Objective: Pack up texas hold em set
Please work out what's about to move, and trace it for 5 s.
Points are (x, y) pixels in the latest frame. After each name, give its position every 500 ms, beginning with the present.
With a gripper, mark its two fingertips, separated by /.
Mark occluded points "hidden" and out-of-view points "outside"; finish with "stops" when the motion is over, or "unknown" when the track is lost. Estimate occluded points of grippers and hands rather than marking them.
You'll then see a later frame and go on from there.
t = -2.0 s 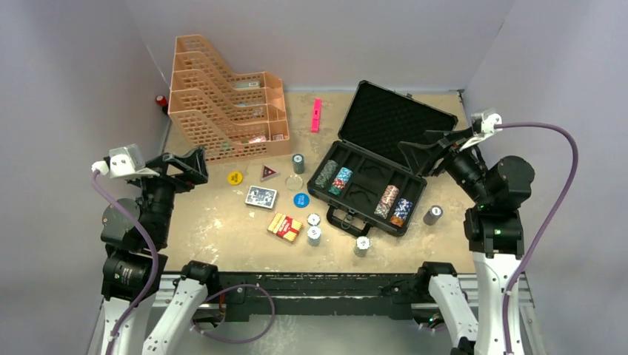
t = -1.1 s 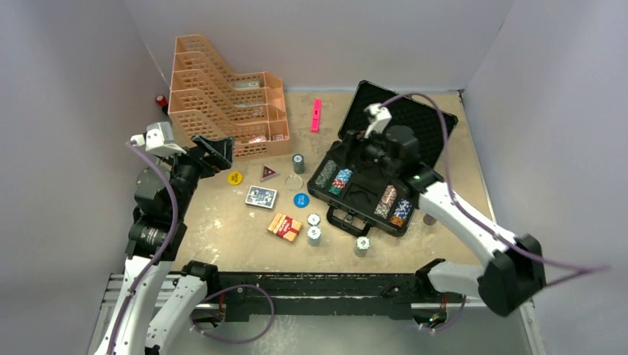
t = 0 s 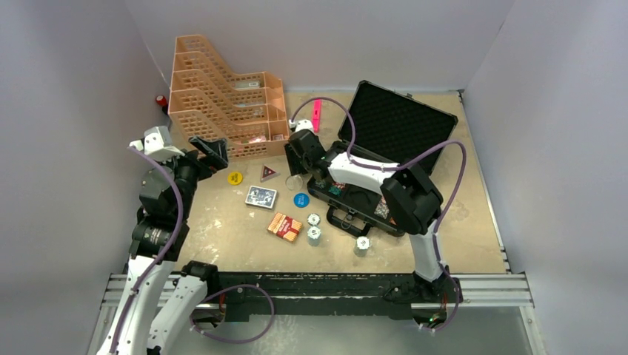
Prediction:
dark green chip stack: hidden hidden (293, 165) (298, 165) (302, 170) (306, 174) (307, 170) (307, 161) (307, 152) (318, 151) (330, 149)
robot's left gripper: (196, 149)/(224, 139) (194, 150)/(222, 139) (205, 151)/(232, 141) (249, 154)/(270, 150) (285, 166)/(299, 172) (297, 171)/(305, 176) (302, 177)/(309, 180) (303, 180)/(308, 182) (300, 159)/(308, 160) (333, 139)/(342, 142) (333, 148)/(342, 150)
robot's right gripper: (293, 166)/(310, 161) (291, 162)/(302, 159) (290, 164)/(299, 160) (303, 157)/(310, 154) (306, 166)/(308, 166) (308, 168)/(307, 169) (308, 171)/(307, 172) (307, 171)/(307, 172) (347, 124)/(359, 128) (379, 136)/(396, 145) (376, 144)/(393, 152)

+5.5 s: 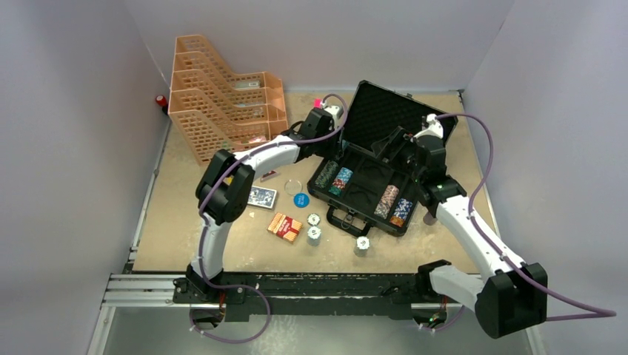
light blue chip stack: (314, 235) (314, 235) (314, 235) (314, 235) (314, 235) (314, 235) (314, 235) (314, 235) (315, 231) (318, 212) (322, 193)
robot's left gripper: (333, 152)/(342, 154) (333, 155)/(342, 157) (333, 155)/(342, 158) (330, 158)/(343, 161) (311, 134)/(325, 136) (259, 149)/(282, 146) (226, 148)/(250, 139) (229, 153)/(252, 144) (234, 154)/(257, 146) (241, 155)/(264, 150) (278, 163)/(300, 168)
robot's right gripper: (373, 145)/(391, 153) (371, 146)/(388, 154) (370, 145)/(388, 153) (370, 145)/(388, 153) (363, 151)/(378, 154) (327, 173)/(346, 171) (298, 224)/(320, 218) (307, 235)/(325, 230) (304, 232)/(320, 227) (314, 218)/(325, 216) (320, 177)/(327, 177)

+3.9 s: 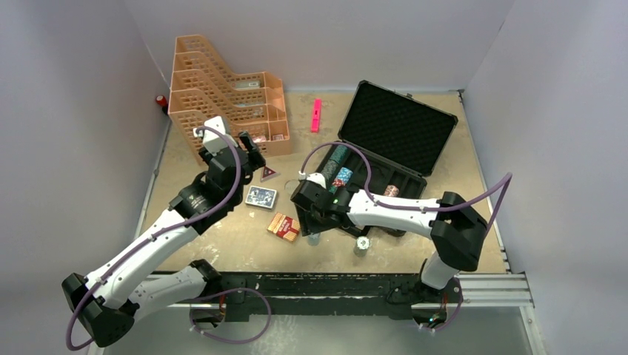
light blue chip stack: (314, 235) (318, 216) (321, 197) (325, 178) (328, 177) (331, 179) (329, 170) (341, 155) hidden hidden hidden
robot's left gripper: (232, 153)/(256, 145) (238, 155)/(261, 148) (273, 165)/(294, 168) (305, 166)/(320, 177) (319, 176)/(327, 188) (325, 177)/(333, 186) (324, 175)/(332, 183) (330, 159)/(340, 163) (348, 148)/(358, 152) (349, 160)/(358, 164) (349, 161)/(359, 165)
robot's right gripper: (305, 230)/(320, 226) (309, 226)/(320, 223) (320, 181)/(328, 181) (323, 169)/(327, 169) (324, 169)/(328, 169) (326, 168)/(330, 168) (327, 163)/(335, 164) (380, 130)/(396, 138) (399, 141)/(415, 151) (393, 146)/(408, 156) (391, 147)/(407, 157)

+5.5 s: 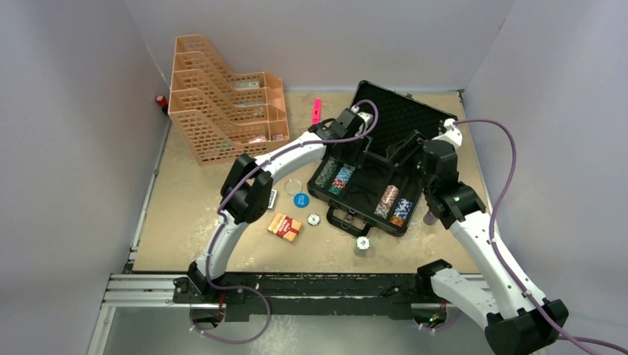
dark green chip stack: hidden hidden hidden hidden (339, 154) (339, 154) (339, 153) (331, 150) (325, 148) stops
light blue chip stack: (351, 162) (352, 161) (353, 159) (353, 159) (353, 159) (353, 159) (353, 159) (345, 155) (339, 152) stops
black poker case: (383, 158) (383, 158) (383, 158) (383, 158) (383, 158) (383, 158) (382, 157) (373, 152) (366, 149) stops
robot's left gripper: (348, 160)/(362, 166) (352, 156)/(359, 158) (352, 161)/(355, 162) (341, 155)/(348, 157) (297, 142)/(314, 145) (293, 153)/(309, 156) (295, 154)/(310, 156) (295, 155)/(310, 157) (287, 155)/(313, 158) (340, 209)/(358, 229) (351, 234)/(366, 256)
robot's right gripper: (389, 148)/(405, 158) (389, 149)/(404, 158) (385, 152)/(400, 161) (382, 162)/(398, 171) (395, 174)/(419, 188) (409, 179)/(427, 195) (408, 187)/(419, 195) (406, 179)/(411, 182) (402, 156)/(416, 167) (401, 167)/(416, 178) (396, 175)/(411, 185)

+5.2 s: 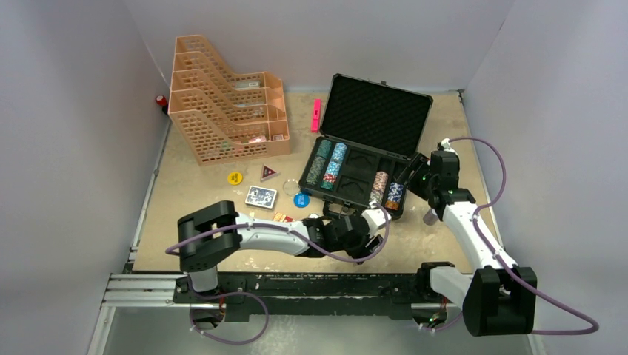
white and green chip stack: hidden hidden hidden (335, 177) (335, 174) (355, 166) (380, 155) (395, 157) (389, 161) (386, 164) (385, 165)
robot's left gripper: (361, 236)/(372, 252) (356, 235)/(364, 244) (336, 183)/(345, 186) (336, 171)/(342, 166) (337, 173)/(342, 167) (334, 171)/(343, 161) (295, 149)/(308, 140) (282, 148)/(297, 143) stops
robot's right gripper: (395, 175)/(410, 185) (392, 174)/(406, 181) (350, 174)/(364, 165) (337, 180)/(350, 168) (334, 179)/(341, 171) (337, 177)/(344, 171) (366, 161)/(376, 162) (394, 154)/(403, 160) (386, 152)/(394, 158) (384, 160)/(393, 165) (382, 163)/(391, 167)

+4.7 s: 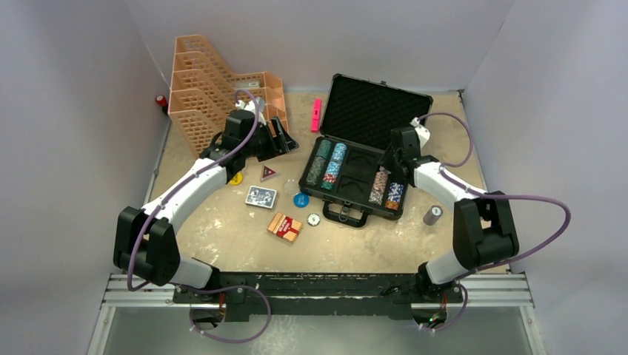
purple chip stack: (433, 215) (433, 215) (433, 215) (433, 215) (433, 215) (433, 215) (429, 213) (417, 193) (390, 184) (380, 181) (377, 177)
robot's left gripper: (281, 150)/(297, 145) (279, 151)/(296, 146) (279, 151)/(295, 146) (279, 151)/(295, 146) (281, 148)/(296, 144) (281, 147)/(296, 143) (281, 147)/(296, 143) (288, 149)/(302, 146) (327, 169)/(341, 177) (360, 171)/(369, 188) (368, 175)/(371, 193)
robot's right gripper: (384, 161)/(393, 166) (382, 162)/(391, 167) (382, 163)/(392, 167) (379, 159)/(395, 166) (415, 161)/(437, 179) (436, 195)/(453, 218) (428, 207)/(435, 216) (419, 188)/(428, 196) (392, 179)/(401, 181) (380, 182)/(387, 181) (373, 179)/(379, 179)

